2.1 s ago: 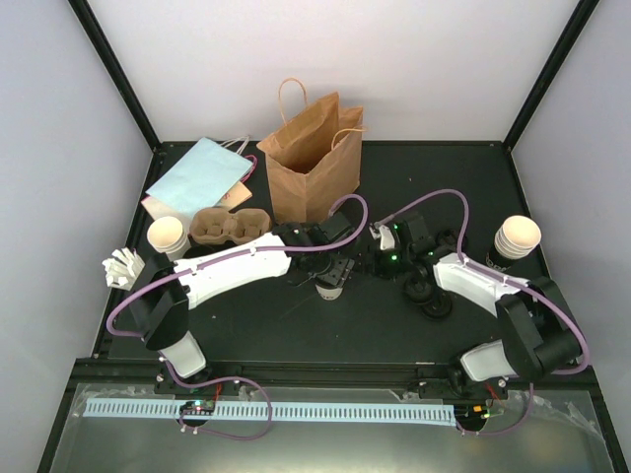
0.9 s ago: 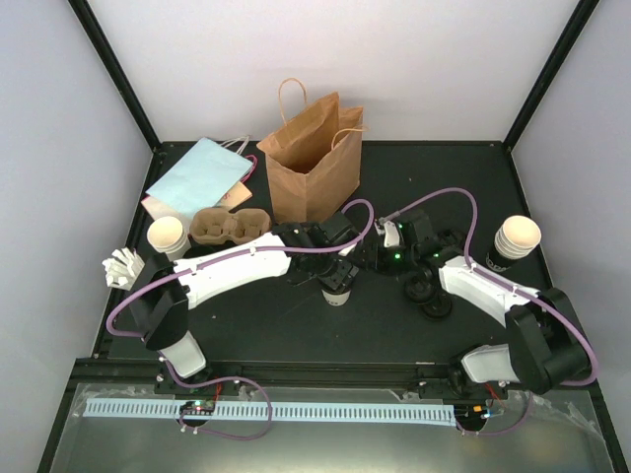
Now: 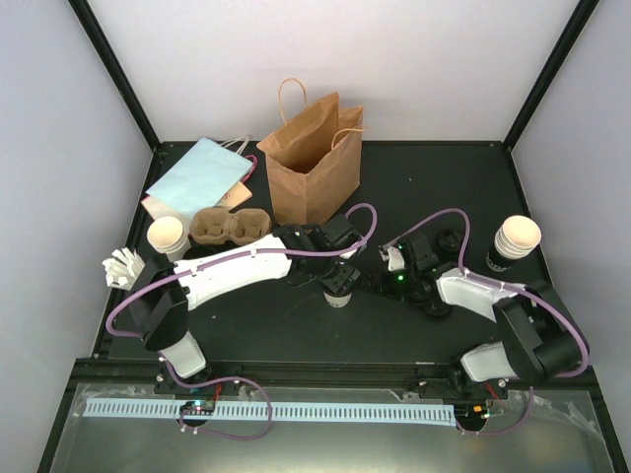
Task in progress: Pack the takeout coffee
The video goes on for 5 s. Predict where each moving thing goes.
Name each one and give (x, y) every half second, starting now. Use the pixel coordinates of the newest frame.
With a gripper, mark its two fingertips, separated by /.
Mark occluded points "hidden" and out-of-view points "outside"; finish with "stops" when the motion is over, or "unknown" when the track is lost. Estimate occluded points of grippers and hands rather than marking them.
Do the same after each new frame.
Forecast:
white coffee cup with black lid: (337, 287) (338, 286) (342, 287) (345, 287) (345, 287) (345, 287) (345, 287) (345, 287) (345, 286) (348, 286) (352, 288)
left gripper: (322, 284)/(350, 291) (323, 283)/(351, 288) (327, 285)/(357, 288) (330, 287)/(359, 287) (330, 287)/(360, 287) (330, 287)/(360, 287) (330, 287)/(361, 287) (330, 286)/(361, 286) (330, 285)/(360, 285) (333, 285)/(364, 287) (337, 286)/(369, 288)
right gripper: (360, 277)/(359, 289) (375, 277)/(379, 291) (373, 287)/(378, 298) (370, 287)/(375, 298) (365, 287)/(370, 298) (365, 286)/(369, 298) (363, 285)/(367, 297) (361, 283)/(365, 295) (361, 282)/(365, 294) (370, 284)/(374, 297) (380, 286)/(383, 300)

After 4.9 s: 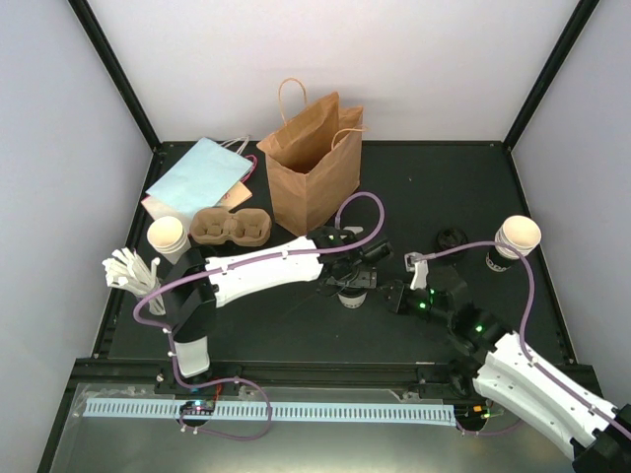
left gripper: (337, 287)/(368, 289) (336, 281)/(374, 284) (331, 273)/(362, 277) (314, 266)/(334, 265) (280, 260)/(284, 246) (283, 268)/(290, 255) (282, 274)/(290, 262) stops
right gripper: (379, 286)/(382, 300) (385, 285)/(391, 301) (382, 274)/(388, 294) (378, 262)/(384, 286) (371, 250)/(379, 276) (352, 263)/(365, 289) (346, 269)/(363, 294) (341, 274)/(360, 295) (337, 276)/(357, 298) stops

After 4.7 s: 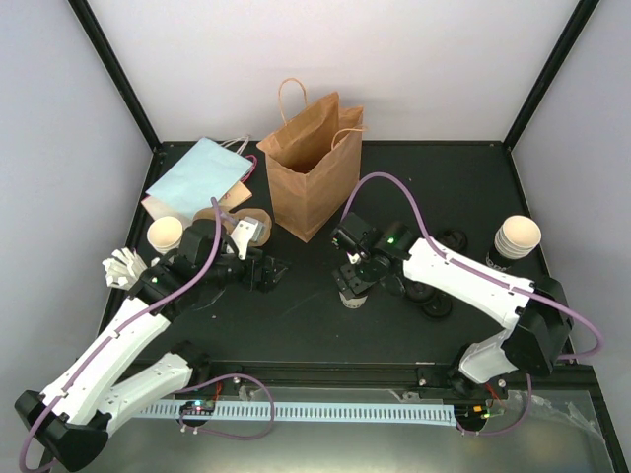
white coffee cup with black lid: (354, 287) (354, 287) (354, 287) (353, 288) (354, 286) (356, 280) (362, 272) (367, 274) (369, 275) (371, 277) (381, 268)
left gripper: (281, 276)/(290, 265) (279, 277)/(288, 265) (280, 276)/(289, 265) (280, 276)/(289, 265) (279, 277)/(288, 266) (275, 270)/(283, 258) (269, 233)/(273, 219) (269, 185)/(273, 172) (274, 164)/(279, 152) (280, 143)/(286, 133) (284, 142)/(291, 133)
right gripper: (336, 277)/(358, 299) (336, 279)/(361, 297) (337, 280)/(363, 296) (337, 281)/(364, 296) (338, 279)/(364, 295) (341, 273)/(366, 291) (349, 265)/(369, 290) (358, 264)/(375, 293) (363, 264)/(379, 296) (367, 263)/(383, 298) (380, 254)/(392, 292)

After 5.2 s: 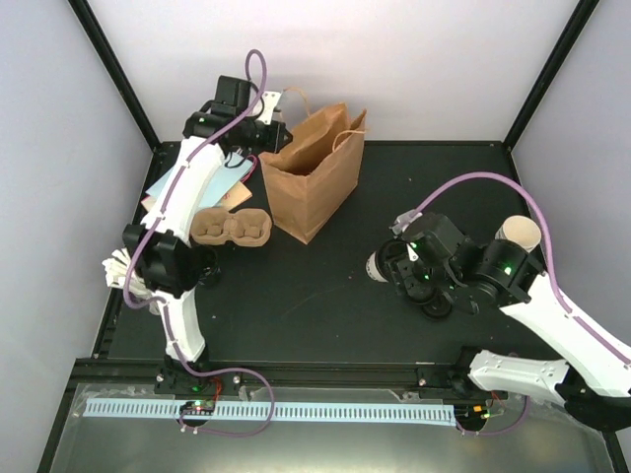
white coffee cup with black lid: (388, 262) (419, 260) (434, 236) (448, 211) (425, 210) (382, 219) (368, 243) (365, 265) (357, 278) (350, 291) (358, 295)
brown paper bag: (313, 172) (312, 197) (318, 223) (325, 250) (329, 256) (330, 255) (331, 248) (335, 248) (338, 249) (343, 266) (344, 281)
second black-lidded coffee cup: hidden (299, 232) (301, 257) (304, 283) (306, 284) (303, 279) (303, 267) (310, 269) (312, 260) (315, 261) (317, 271)
brown pulp cup carrier: hidden (312, 222) (316, 246) (321, 270) (325, 274) (323, 272) (322, 260) (329, 261) (332, 252) (336, 255) (339, 266)
left gripper: (285, 146)/(293, 137) (276, 171)/(284, 164) (284, 200)/(291, 193) (293, 229)/(299, 222) (297, 229)/(302, 224) (300, 220)/(305, 215) (306, 215)/(310, 211) (309, 218)/(314, 213) (310, 220)/(314, 214) (321, 234)/(324, 228) (330, 246)/(332, 240)
right gripper: (388, 246)/(398, 287) (415, 244)/(422, 285) (434, 220)/(434, 260) (452, 196)/(446, 236) (436, 190)/(427, 233) (400, 196)/(388, 242) (384, 220)/(375, 263) (379, 243)/(371, 283) (369, 256)/(363, 295) (357, 271)/(351, 308) (364, 277)/(355, 311)

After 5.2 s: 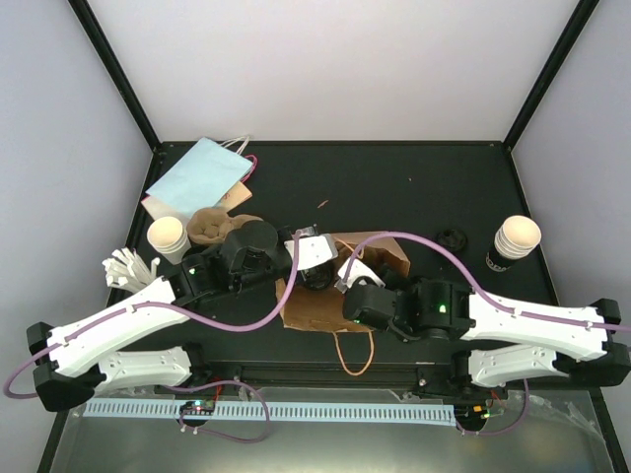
white coffee cup with black lid: (367, 289) (367, 284) (366, 289) (365, 279) (366, 280) (369, 280) stops
left gripper: (330, 247)/(332, 240) (329, 254)/(331, 247) (325, 254)/(327, 247) (323, 260)/(325, 253) (329, 263)/(331, 256) (334, 264)/(335, 257) (336, 263)/(337, 256) (337, 262)/(338, 255) stops
right gripper: (374, 272)/(363, 305) (375, 270)/(362, 301) (375, 274)/(360, 305) (376, 265)/(359, 295) (377, 267)/(358, 295) (380, 267)/(359, 294) (383, 268)/(362, 294) stops

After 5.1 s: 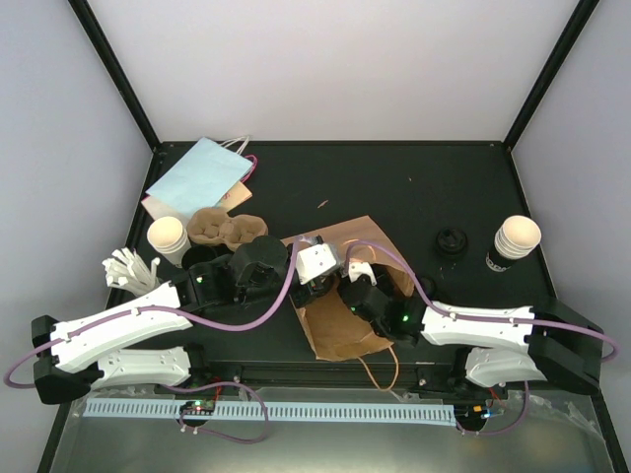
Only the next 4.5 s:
white coffee cup with black lid: (374, 280) (372, 278) (370, 275) hidden hidden (340, 283) stops
brown paper bag: (350, 289) (349, 288) (348, 286) (346, 289) (338, 277) (328, 264) stops
second black-lidded coffee cup: (317, 279) (316, 278) (314, 276) (316, 284) (314, 291) (308, 289) stops
left gripper: (338, 258)/(339, 251) (338, 257)/(339, 250) (338, 254)/(339, 247) (332, 252)/(334, 245) (320, 243)/(324, 237) (305, 234)/(309, 229) (299, 237)/(303, 232) stops
right gripper: (385, 268)/(362, 293) (384, 267)/(360, 291) (381, 264)/(358, 288) (357, 269)/(356, 297) (333, 277)/(353, 302) (323, 276)/(347, 297) (324, 276)/(347, 297) (325, 277)/(348, 298) (325, 277)/(348, 298) (322, 273)/(345, 294)

